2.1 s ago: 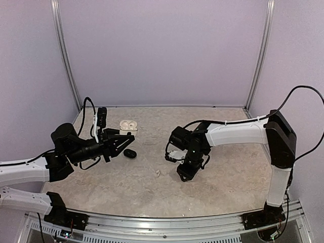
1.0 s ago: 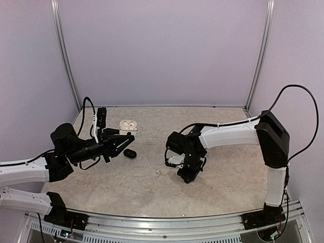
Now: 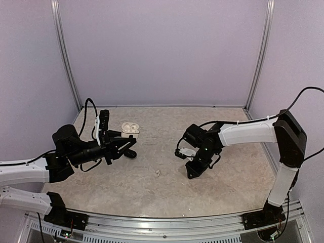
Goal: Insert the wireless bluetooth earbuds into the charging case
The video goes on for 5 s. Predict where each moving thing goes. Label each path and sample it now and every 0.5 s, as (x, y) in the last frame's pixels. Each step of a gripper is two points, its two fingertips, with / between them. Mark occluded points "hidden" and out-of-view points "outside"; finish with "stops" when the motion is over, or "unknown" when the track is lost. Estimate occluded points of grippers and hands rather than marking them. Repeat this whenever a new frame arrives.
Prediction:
white earbud: (190, 176) (191, 176) (193, 176) (195, 176) (196, 176) (196, 176) (196, 176) (196, 176) (196, 176) (196, 175) (189, 148)
robot's right gripper: (190, 177)/(192, 175) (189, 180)/(196, 174) (188, 182)/(194, 174) (191, 176)/(196, 169) (193, 174)/(198, 168) (194, 175)/(197, 171) (194, 176)/(197, 172) (194, 175)/(196, 172) (193, 177)/(198, 172) (194, 176)/(197, 173) (187, 153)/(189, 150)

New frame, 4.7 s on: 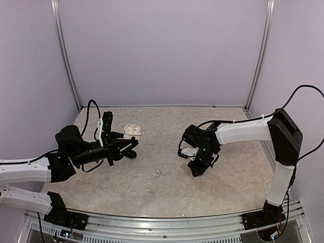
white charging case: (133, 133) (134, 132) (134, 129) (135, 127) (136, 125) (131, 121) (130, 120) stops
white earbud: (196, 175) (184, 131) (168, 115) (152, 115) (141, 115) (134, 115) (131, 115) (130, 115) (129, 116) (128, 118) (126, 119)
robot's left gripper: (135, 138)/(137, 141) (135, 136)/(137, 140) (137, 132)/(140, 137) (138, 130)/(140, 136) (139, 128)/(143, 133) (137, 124)/(140, 128) stops
robot's right gripper: (194, 175)/(197, 173) (183, 133)/(185, 131) (168, 115)/(169, 112) (151, 117)/(153, 112) (140, 117)/(143, 113) (133, 118)/(136, 114) (130, 118)/(132, 114) (129, 118)/(132, 114) (128, 118)/(130, 115) (127, 119)/(131, 115) (126, 122)/(133, 113)

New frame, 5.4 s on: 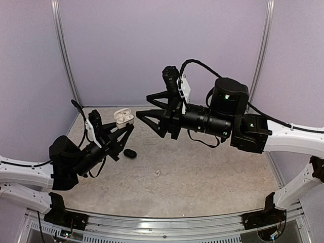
white charging case: (124, 118) (114, 118) (115, 119) (115, 119) (115, 119) (115, 119) (115, 119) (116, 119) (117, 120) (122, 125) (130, 131)
white earbud: (121, 119) (111, 119) (112, 120) (112, 120) (112, 120) (112, 120) (112, 120) (113, 120) (114, 121) (119, 125) (126, 131)
white earbud: (158, 173) (158, 173) (158, 173) (158, 173) (158, 173) (158, 173) (158, 173) (158, 174) (159, 166) (164, 142) hidden
robot's left gripper: (128, 121)/(132, 125) (119, 121)/(122, 124) (119, 123)/(122, 125) (119, 123)/(122, 126) (119, 123)/(122, 126) (119, 123)/(122, 126) (119, 123)/(122, 126) (119, 124)/(123, 126) (120, 124)/(124, 127) (124, 127)/(127, 129) (135, 138)/(137, 142)
robot's right gripper: (137, 114)/(147, 99) (161, 133)/(169, 126) (161, 164)/(165, 159) (159, 170)/(161, 166) (158, 171)/(160, 168) (158, 173)/(160, 169) (157, 173)/(160, 170) (157, 173)/(159, 171) (159, 166)/(160, 164) (164, 140)/(165, 138) (162, 124)/(163, 121)

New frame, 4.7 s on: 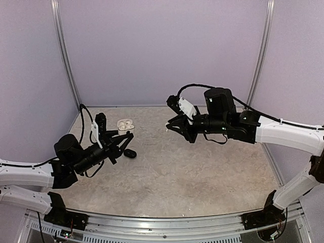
white charging case: (126, 128) (133, 134) (139, 140) (140, 141) (140, 142) (140, 142) (140, 142) stops
white earbud: (123, 128) (130, 134) (135, 140) (136, 141) (136, 142) stops
white earbud: (167, 127) hidden hidden hidden hidden hidden hidden hidden hidden (147, 142) (146, 143)
robot's left gripper: (129, 131)/(131, 134) (139, 141)/(141, 146) (143, 145)/(144, 150) (145, 146)/(145, 152) (145, 146)/(145, 151) (145, 147)/(145, 152) (145, 147)/(146, 152) stops
robot's right gripper: (168, 126)/(169, 124) (156, 127)/(157, 123) (148, 131)/(150, 127) (147, 131)/(148, 127) (147, 137)/(148, 133) (148, 137)/(149, 133) (147, 139)/(148, 134) (148, 141)/(149, 137) (149, 142)/(150, 138) (150, 145)/(151, 139) (149, 148)/(151, 139)

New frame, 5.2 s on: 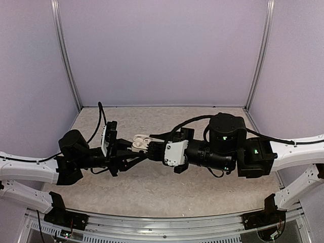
white charging case: (141, 144) (141, 142) (144, 145) (146, 149) (143, 144) (144, 137) (147, 133) (144, 136) (139, 143) (138, 145) (137, 146)
white earbud: (146, 143) (145, 143) (148, 147) (150, 149) hidden hidden hidden hidden hidden hidden hidden
robot's left gripper: (146, 149)/(146, 154) (145, 147)/(145, 153) (147, 150)/(147, 156) (150, 152)/(150, 159) (150, 150)/(150, 156) (146, 136)/(146, 141) (152, 140)/(152, 143) (141, 138)/(144, 138) (139, 147)/(142, 146) (136, 149)/(141, 149) (127, 146)/(142, 147)
robot's right gripper: (149, 149)/(151, 137) (153, 144)/(158, 126) (157, 125)/(165, 106) (151, 139)/(156, 120) (151, 142)/(155, 121) (160, 142)/(163, 120) (157, 152)/(159, 130) (162, 153)/(164, 132) (163, 154)/(166, 133) stops

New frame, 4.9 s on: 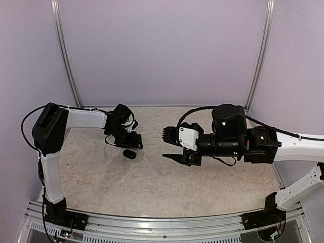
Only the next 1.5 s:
robot's left gripper: (129, 147)/(142, 148) (118, 122)/(135, 124) (97, 108)/(116, 107) (91, 129)/(111, 126)
robot's right gripper: (164, 154)/(167, 134) (175, 136)/(182, 119) (196, 125)/(208, 115) (208, 141)/(223, 136)

